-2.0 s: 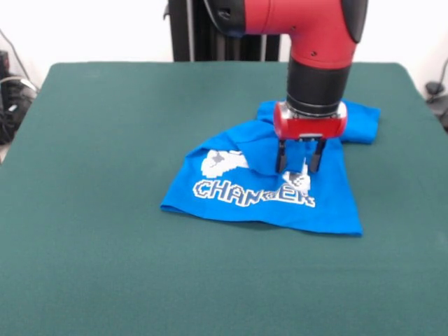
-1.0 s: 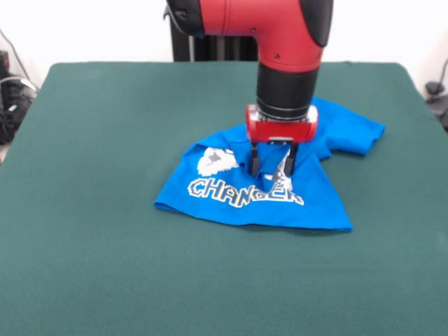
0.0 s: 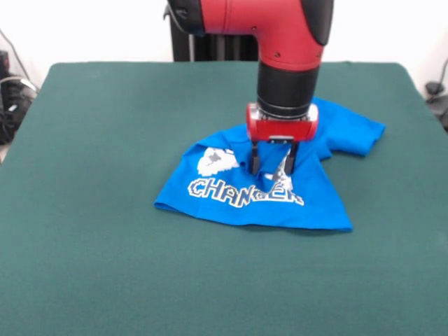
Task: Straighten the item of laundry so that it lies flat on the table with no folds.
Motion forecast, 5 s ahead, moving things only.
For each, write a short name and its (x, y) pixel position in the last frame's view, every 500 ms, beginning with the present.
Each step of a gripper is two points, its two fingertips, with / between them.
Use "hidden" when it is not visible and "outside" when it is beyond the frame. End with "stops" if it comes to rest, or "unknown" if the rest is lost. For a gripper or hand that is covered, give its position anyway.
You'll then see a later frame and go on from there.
gripper: (284, 174)/(259, 173) (292, 165)/(266, 164) (303, 163)/(277, 162) (304, 163)/(278, 163) (317, 172)/(291, 172) (335, 178)/(308, 178) (342, 194)/(314, 194) (340, 219)/(312, 218) (340, 223)/(311, 222) (326, 227)/(326, 227) (326, 227)/(326, 227)

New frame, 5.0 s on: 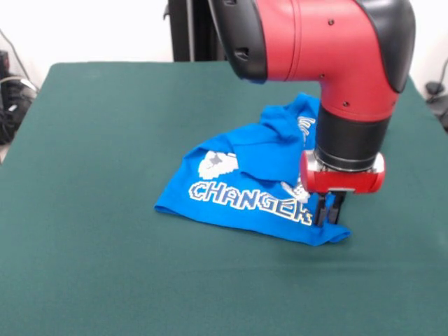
blue printed T-shirt: (275, 172) (276, 172) (278, 174) (281, 177) stops
gripper: (326, 227)/(326, 227) (327, 228)/(327, 228) (330, 230)/(330, 230) (336, 234)/(336, 234) (339, 235)/(339, 235) (340, 235)/(340, 235) (340, 235)/(340, 235) (358, 235)/(329, 234) (362, 235)/(332, 233) (359, 227)/(329, 226) (356, 200)/(325, 199)

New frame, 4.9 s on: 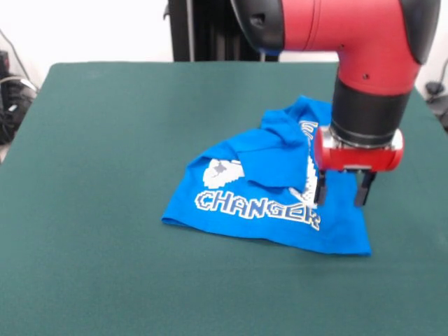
gripper: (355, 207)/(325, 205) (359, 192)/(327, 191) (347, 192)/(315, 190) (321, 195)/(289, 192) (304, 197)/(272, 193) (299, 205)/(269, 202) (294, 209)/(266, 206) (282, 206)/(254, 203) (282, 205)/(254, 202) (283, 204)/(256, 201) (285, 200)/(258, 198)

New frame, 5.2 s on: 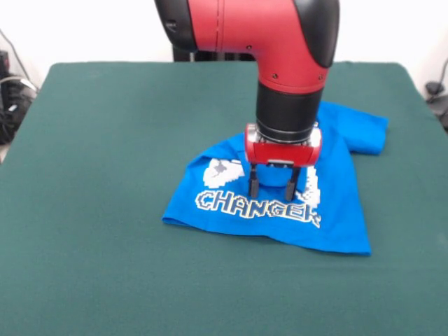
gripper: (285, 200)/(258, 197) (285, 199)/(258, 196) (285, 198)/(258, 195) (287, 197)/(260, 194) (287, 196)/(260, 194) (287, 196)/(260, 193) (287, 195)/(260, 192) (288, 189)/(261, 187) (288, 186)/(261, 183) stops

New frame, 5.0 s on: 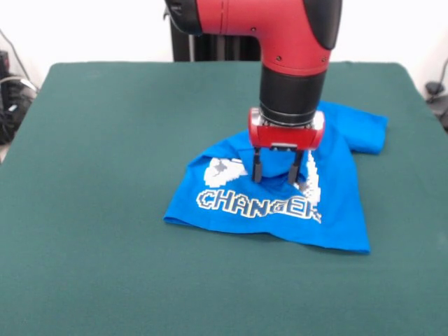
gripper: (288, 183)/(261, 181) (278, 181)/(252, 179) (263, 175)/(237, 172) (253, 170)/(228, 168) (254, 166)/(228, 164) (256, 161)/(231, 159) (263, 160)/(238, 158) (268, 157)/(244, 156) (270, 156)/(246, 154) (260, 157)/(259, 157) (259, 157)/(259, 157)

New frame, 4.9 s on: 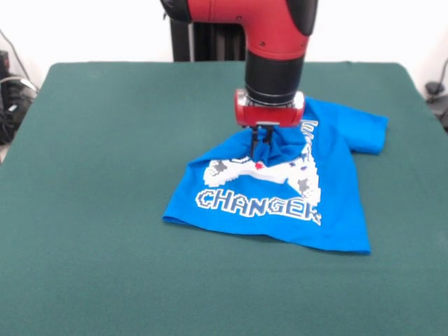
blue printed T-shirt: (283, 176) (283, 176) (283, 176) (282, 176) (282, 175) (282, 174) (280, 173) (279, 172) (278, 172) (276, 171) (273, 171)
gripper: (260, 157)/(260, 157) (259, 157)/(259, 157) (257, 154)/(257, 154) (249, 153)/(249, 153) (252, 151)/(252, 151) (258, 138)/(258, 138) (247, 124)/(247, 124) (230, 121)/(230, 121) (220, 119)/(220, 119) (214, 116)/(214, 116) (205, 113)/(205, 113)

